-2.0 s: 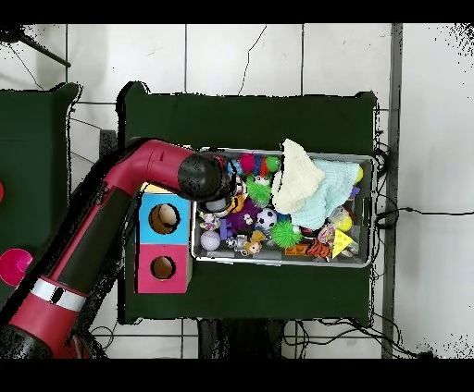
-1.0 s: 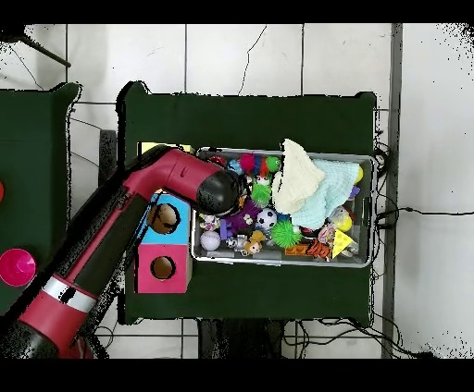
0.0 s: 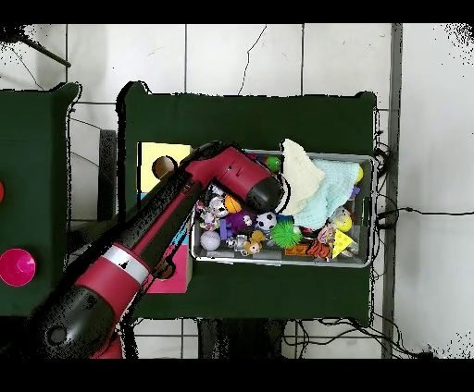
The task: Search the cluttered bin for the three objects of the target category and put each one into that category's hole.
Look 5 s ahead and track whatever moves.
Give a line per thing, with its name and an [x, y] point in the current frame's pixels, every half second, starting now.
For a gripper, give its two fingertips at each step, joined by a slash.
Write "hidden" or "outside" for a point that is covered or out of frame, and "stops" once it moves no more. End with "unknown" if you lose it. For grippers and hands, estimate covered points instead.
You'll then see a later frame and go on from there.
robot gripper: [261, 183]/[264, 205] [259, 180]/[262, 202] [256, 179]/[259, 200] [259, 188]/[261, 199] [264, 195]/[265, 201] [265, 196]/[266, 202] [258, 197]/[259, 203] [257, 196]/[258, 202] [256, 193]/[257, 202] [255, 187]/[258, 206] [254, 184]/[257, 206]

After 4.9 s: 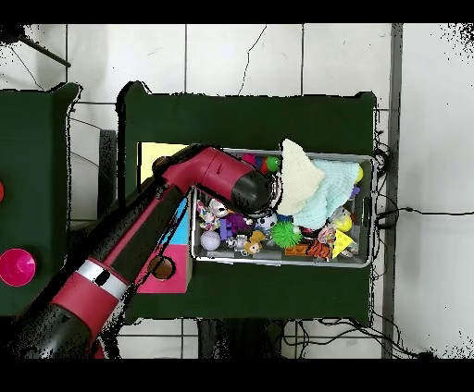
robot gripper: [254, 184]/[257, 206] [254, 184]/[257, 206] [249, 184]/[252, 206] [237, 186]/[240, 208] [230, 186]/[233, 209] [230, 188]/[233, 210] [241, 200]/[244, 222] [248, 214]/[251, 237] [247, 222]/[250, 244] [248, 222]/[251, 244] [253, 222]/[256, 244]

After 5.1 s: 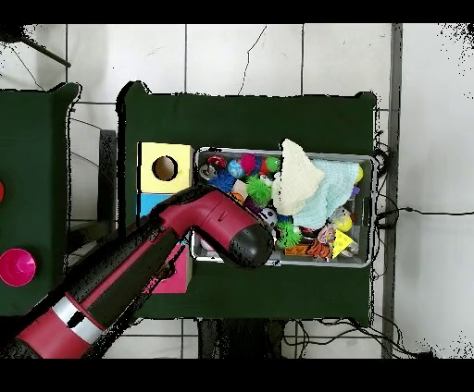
robot gripper: [255, 222]/[258, 244] [258, 222]/[261, 244] [251, 223]/[254, 245] [247, 224]/[250, 246] [247, 225]/[250, 247] [248, 226]/[250, 248] [249, 230]/[252, 251] [252, 239]/[254, 254] [253, 244]/[255, 254] [253, 244]/[254, 254] [244, 244]/[245, 254]

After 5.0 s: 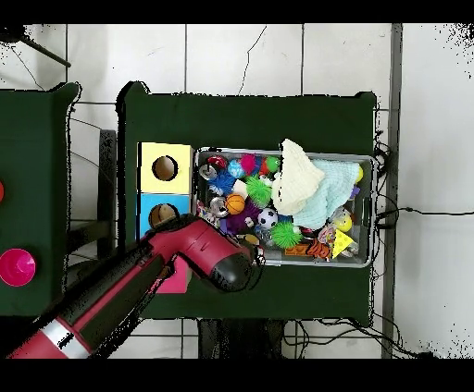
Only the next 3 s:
small blonde doll: [249, 246] [242, 248] [236, 248] [232, 253] [229, 268] [226, 282] [225, 286]
robot gripper: [244, 244]/[245, 254] [238, 245]/[239, 256] [231, 245]/[233, 256] [227, 250]/[228, 262] [224, 266]/[225, 277] [221, 279]/[222, 290] [220, 283]/[221, 294]

